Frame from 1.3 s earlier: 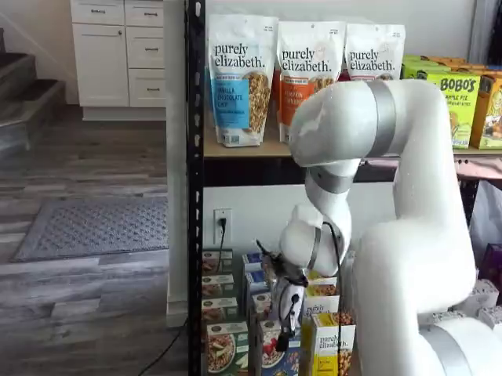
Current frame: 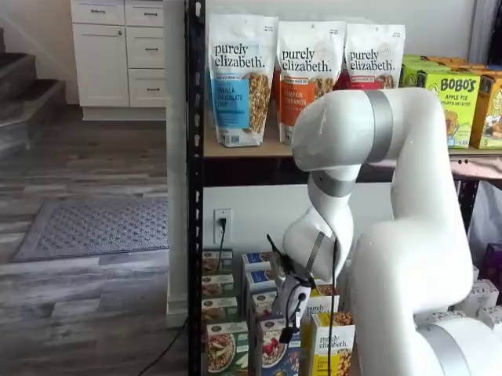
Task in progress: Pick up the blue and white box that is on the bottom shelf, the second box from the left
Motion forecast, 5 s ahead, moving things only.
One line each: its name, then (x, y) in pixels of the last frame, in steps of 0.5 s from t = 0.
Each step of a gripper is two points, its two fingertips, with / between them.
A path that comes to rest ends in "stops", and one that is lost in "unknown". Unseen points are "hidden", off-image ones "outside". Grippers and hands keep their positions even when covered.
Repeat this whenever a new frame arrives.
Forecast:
robot gripper: (284, 343)/(278, 329) (282, 342)/(277, 329) (280, 342)/(276, 328) (278, 341)/(274, 328) (276, 341)/(272, 328) (277, 343)/(272, 331) (278, 347)/(274, 333) (280, 350)/(275, 336) (281, 351)/(277, 339) (281, 350)/(278, 343) (280, 349)/(278, 343)

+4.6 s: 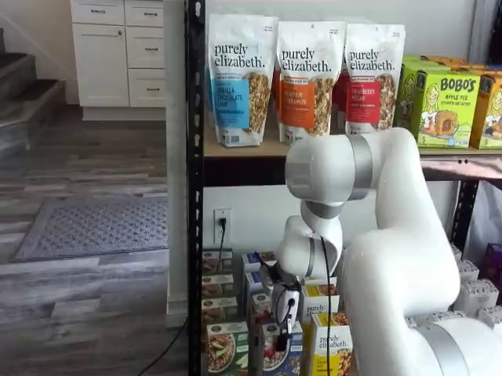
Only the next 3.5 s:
blue and white oatmeal box: (280, 355) (280, 355) (281, 355) (282, 356) (285, 356) (288, 355) (291, 347) (293, 336)
robot gripper: (281, 350)/(278, 344) (280, 349)/(278, 343) (280, 348)/(278, 343) (281, 348)/(279, 342) (284, 348)/(282, 342) (287, 347)/(285, 341) (290, 338)/(288, 331) (293, 322)/(290, 316)

